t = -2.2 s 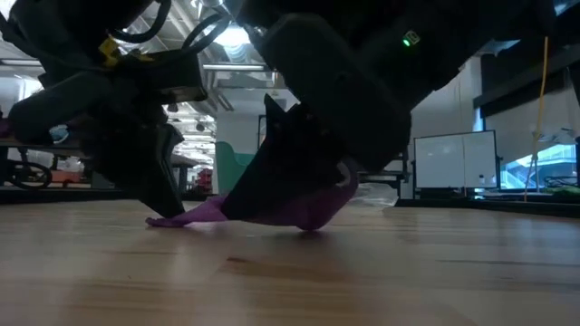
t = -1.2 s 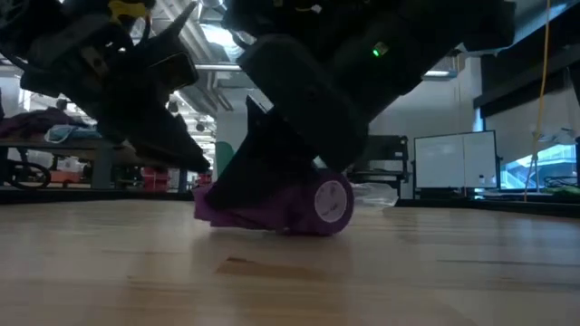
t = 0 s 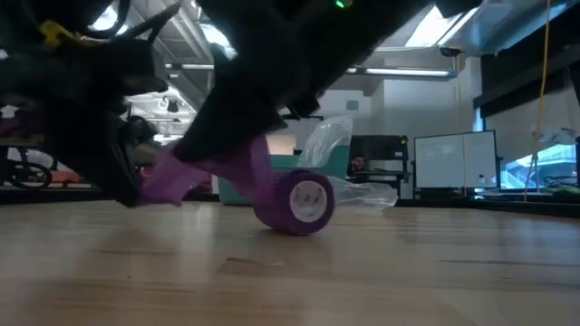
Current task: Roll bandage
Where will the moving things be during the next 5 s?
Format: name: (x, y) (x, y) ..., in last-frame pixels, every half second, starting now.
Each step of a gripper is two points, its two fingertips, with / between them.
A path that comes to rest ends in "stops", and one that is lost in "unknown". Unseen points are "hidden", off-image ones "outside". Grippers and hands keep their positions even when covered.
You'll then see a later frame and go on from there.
purple bandage roll: (254, 186) (198, 204) (191, 204) (192, 205) (193, 205) (195, 205) (197, 205) (202, 203) (206, 201) (209, 201) (220, 177)
robot's left gripper: (132, 212)/(132, 212) (94, 222)/(94, 222) (53, 202)/(17, 196) (173, 111)/(155, 83) (221, 174)/(214, 169) (215, 178)/(212, 182) (216, 153)/(209, 155) (211, 162)/(205, 165) (211, 167)/(206, 168) (228, 191)/(228, 196) (242, 187)/(245, 190)
robot's right gripper: (178, 153)/(179, 153) (143, 126)/(157, 132) (142, 47)/(174, 66) (310, 123)/(308, 126) (305, 168)/(301, 178) (289, 169)/(285, 184) (284, 198)/(286, 205) (262, 188)/(264, 203) (247, 196)/(256, 215) (240, 183)/(254, 213) (241, 180)/(255, 213)

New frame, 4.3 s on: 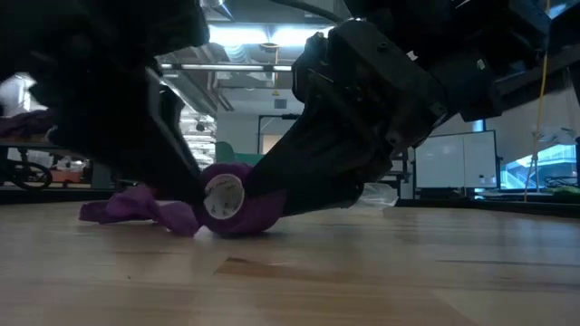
purple bandage roll: (207, 202) (212, 199) (231, 144) hidden (263, 2) hidden hidden (259, 9) hidden hidden hidden
robot's left gripper: (217, 193)/(214, 199) (233, 189)/(234, 193) (249, 176)/(249, 176) outside outside outside outside outside outside outside outside
robot's right gripper: (243, 189)/(256, 215) (241, 178)/(255, 213) (258, 184)/(266, 214) outside outside outside outside outside outside outside outside

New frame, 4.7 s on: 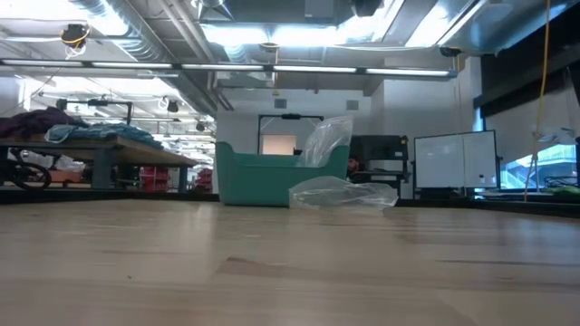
purple bandage roll: hidden hidden (227, 4) (230, 4) (233, 5) (242, 7) (237, 12) (245, 11) (233, 8) (240, 22) (239, 2)
robot's right gripper: outside outside outside outside/(271, 11) outside/(252, 10) outside outside/(259, 8) outside/(243, 16) (242, 16)/(241, 17) (251, 55)/(251, 55) outside

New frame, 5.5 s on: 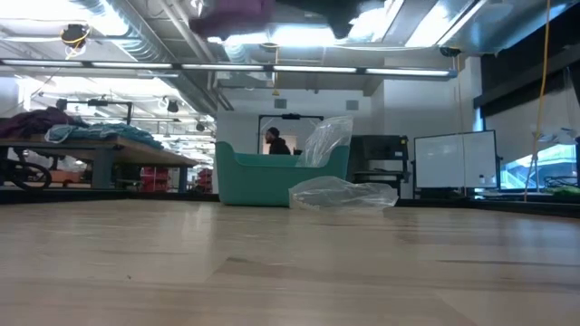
robot's right gripper: outside/(271, 0) (254, 14)/(254, 39) outside/(218, 6) outside outside outside outside outside outside outside outside

